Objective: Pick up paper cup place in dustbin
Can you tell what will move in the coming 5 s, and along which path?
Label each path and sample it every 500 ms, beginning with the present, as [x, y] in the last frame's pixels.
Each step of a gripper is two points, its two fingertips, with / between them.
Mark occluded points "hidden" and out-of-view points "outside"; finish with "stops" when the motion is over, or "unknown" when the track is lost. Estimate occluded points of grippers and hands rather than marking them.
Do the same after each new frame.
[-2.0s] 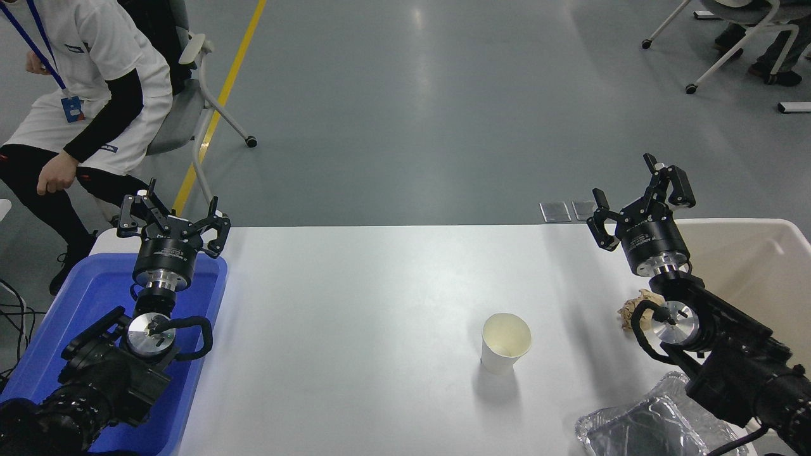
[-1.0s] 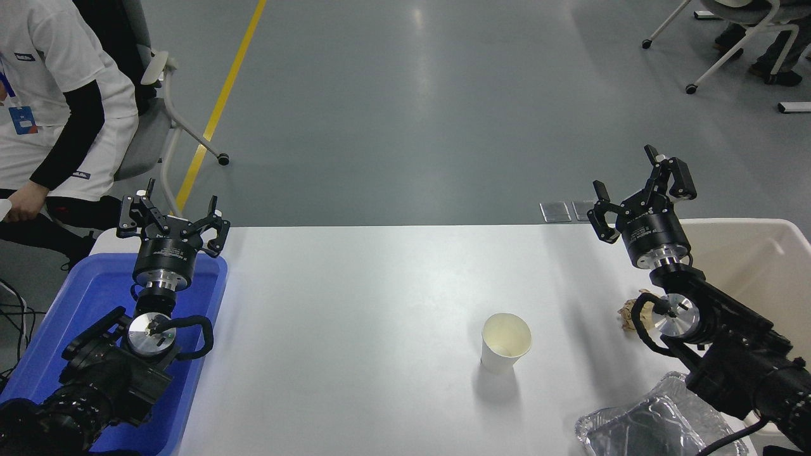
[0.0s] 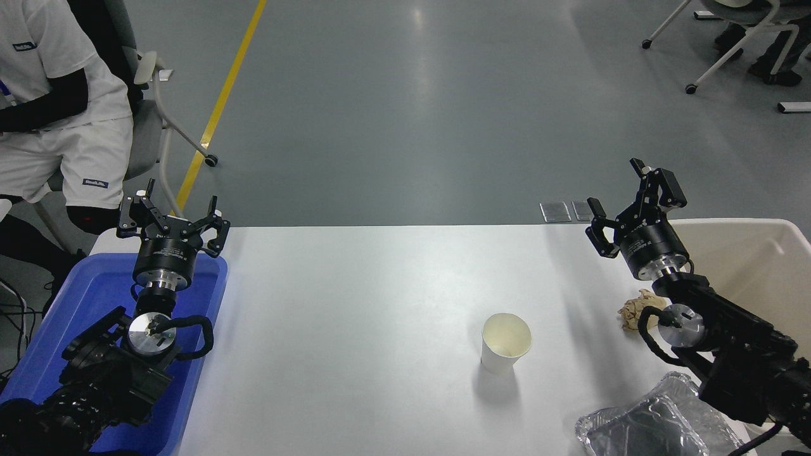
robot's right gripper: [629, 162]/[591, 199] [614, 169]/[590, 211] [615, 170]/[616, 213] [604, 184]/[626, 224] [556, 228]/[603, 241] [547, 234]/[598, 224] [536, 240]/[588, 227] [520, 248]/[571, 241] [504, 276]/[551, 269] [501, 292]/[547, 284] [505, 322]/[549, 312]

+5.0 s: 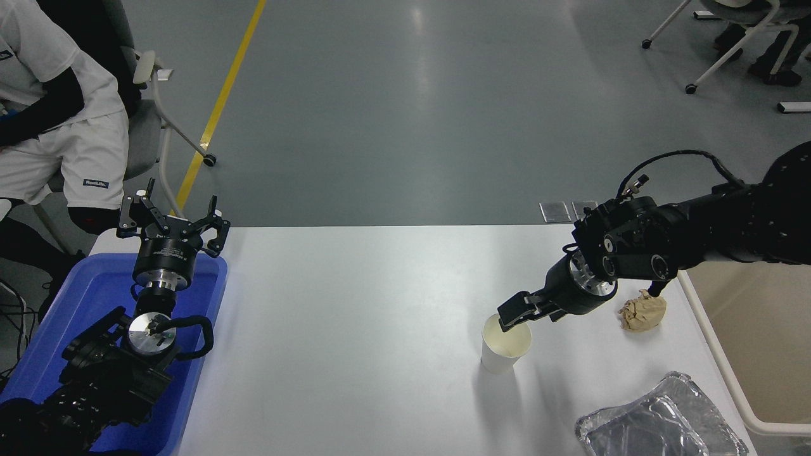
white paper cup: [504, 343] [504, 343] [504, 343] [504, 344] [505, 342] [510, 314] [524, 259] [535, 218] [550, 198] [610, 200] [697, 227]
robot's right gripper: [504, 322]/[549, 313] [499, 326]/[542, 317] [502, 333]/[534, 326] [518, 334]/[521, 333] [520, 338]/[520, 338] [529, 313]/[529, 313] [548, 255]/[548, 255] [558, 207]/[558, 207] [568, 189]/[568, 189] [636, 197]/[636, 197] [736, 224]/[736, 224]

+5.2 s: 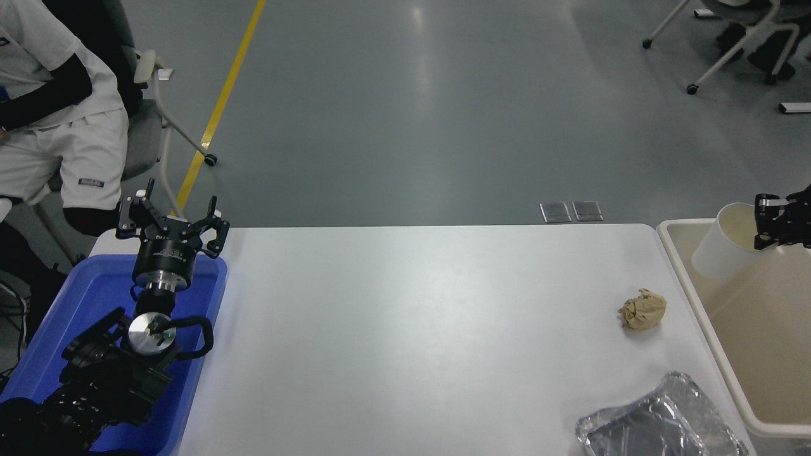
white paper cup: [731, 241] [759, 280] [778, 289] [798, 295] [762, 346] hidden hidden hidden hidden hidden hidden
robot's right gripper: [765, 246]/[765, 246] [791, 284]/[791, 284] outside outside outside outside outside outside outside [788, 165]/outside [666, 211]/[711, 243]

